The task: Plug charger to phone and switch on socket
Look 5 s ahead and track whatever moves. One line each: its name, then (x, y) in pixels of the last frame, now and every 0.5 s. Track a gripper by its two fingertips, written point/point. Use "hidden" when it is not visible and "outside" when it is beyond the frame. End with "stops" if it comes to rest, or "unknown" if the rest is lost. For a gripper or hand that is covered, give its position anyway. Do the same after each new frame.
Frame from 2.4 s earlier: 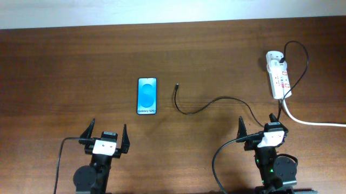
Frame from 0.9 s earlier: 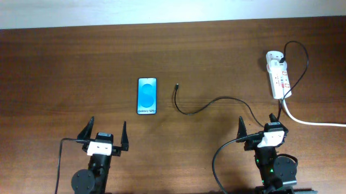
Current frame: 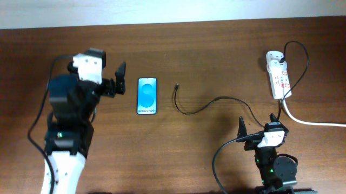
robot's left gripper: (91, 60)/(123, 66) (100, 33)/(130, 36) (117, 55)/(142, 57) (111, 64)/(138, 59) (107, 70)/(134, 65) (115, 74)/(141, 70) (116, 72)/(142, 68) (129, 85)/(153, 83) (136, 97)/(159, 95) (139, 98)/(158, 96) (140, 95)/(157, 94)

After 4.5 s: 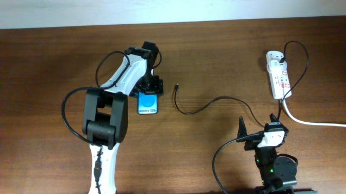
blue-screen Galaxy phone: (148, 96) (148, 91) (150, 88) (155, 87) (161, 87) (164, 78) (158, 69) (157, 67) (157, 68) (157, 68) (162, 73)
robot's left gripper: (139, 98)/(158, 96) (140, 95)/(157, 94) (142, 88)/(160, 87) (144, 87)/(161, 82) (155, 91)/(171, 81) (160, 86)/(166, 67) (159, 80)/(161, 60) (156, 79)/(158, 59) (156, 79)/(158, 59) (156, 79)/(158, 59) (155, 83)/(159, 64)
robot's right gripper: (241, 117)/(270, 114) (241, 117)/(270, 114) (241, 117)/(270, 114) (242, 117)/(270, 114) (241, 117)/(270, 114) (242, 117)/(270, 114) (241, 117)/(270, 114) (241, 117)/(270, 114) (241, 117)/(270, 114) (242, 117)/(271, 114) (238, 104)/(267, 99)

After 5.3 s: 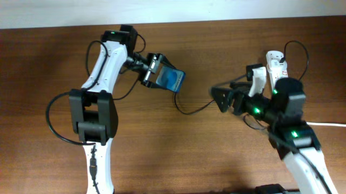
blue-screen Galaxy phone: (170, 79) (174, 87) (179, 90) (182, 91) (210, 81) (236, 69) (229, 54) (210, 38) (202, 37) (199, 34) (143, 21)
robot's left gripper: (166, 87)/(173, 68) (168, 95)/(176, 79) (175, 99)/(184, 83) (175, 100)/(185, 82) (178, 76)/(190, 59) (183, 46)/(189, 35) (187, 47)/(195, 33) (192, 37)/(201, 18) (196, 34)/(202, 23) (197, 28)/(197, 27) (135, 13)/(135, 12)
robot's right gripper: (211, 90)/(231, 83) (179, 90)/(190, 95) (183, 94)/(188, 97) (185, 93)/(185, 93) (214, 90)/(214, 90) (242, 74)/(242, 74) (233, 59)/(234, 59) (219, 44)/(219, 44) (202, 42)/(202, 42) (201, 40)/(201, 42) (201, 60)/(209, 78)

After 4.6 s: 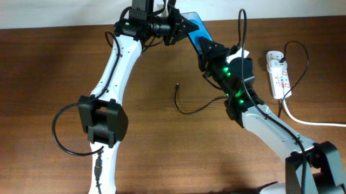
blue-screen Galaxy phone: (198, 34) (130, 18) (129, 19) (128, 20) (129, 20) (133, 22) (144, 25) (154, 29) stops
black charger cable: (243, 101) (243, 101) (243, 101) (243, 101) (244, 101) (243, 100) (240, 97) (237, 94) (236, 93) stops
robot's left gripper: (197, 28)/(197, 27) (129, 13)/(129, 12) (127, 13)/(127, 13) (127, 15)/(127, 14) (127, 16)/(127, 15) (127, 16)/(127, 15) (146, 19)/(146, 19) (157, 24)/(157, 23) (161, 24)/(161, 24) (157, 22)/(157, 22) (157, 22)/(157, 22)
robot's right gripper: (200, 39)/(199, 45) (198, 73)/(208, 85) (194, 84)/(209, 87) (175, 90)/(181, 93) (172, 90)/(175, 92) (182, 81)/(182, 81) (184, 87)/(184, 87) (170, 69)/(171, 69) (165, 68)/(165, 68) stops

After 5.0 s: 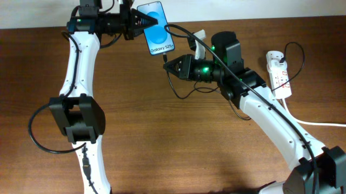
blue-screen Galaxy phone: (156, 29) (159, 29) (162, 30) (159, 32) (158, 57) (158, 75) (157, 81) stops
black charger cable: (235, 92) (236, 92) (236, 92) (236, 93) (234, 97) (234, 101) stops
robot's left gripper: (157, 22)/(157, 22) (160, 23)/(160, 23) (164, 24)/(164, 23) (159, 23)/(159, 23) (156, 55)/(157, 55) (158, 71)/(158, 71) (159, 78)/(160, 77) (150, 80)/(164, 76) (113, 28)/(140, 25) (92, 20)/(124, 19) (92, 20)/(124, 19)
robot's right gripper: (165, 66)/(165, 66) (168, 64)/(168, 64) (171, 64)/(172, 64) (168, 63)/(182, 67) (188, 83)/(208, 90) (192, 86)/(213, 94) (192, 86)/(213, 94) (192, 87)/(213, 94) (202, 85)/(227, 88) (324, 66)/outside outside

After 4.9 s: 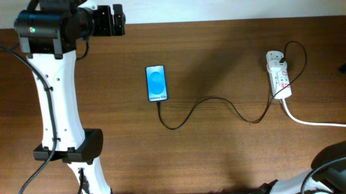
robot's right gripper: (339, 68)/outside (326, 69)/(342, 87) (286, 72)/(305, 84) (287, 73)/(307, 84) (286, 73)/(306, 84) (284, 73)/(303, 85) outside (291, 67)/(327, 76) (271, 82)/(310, 80) (261, 107)/(297, 102) (259, 110)/(293, 106)

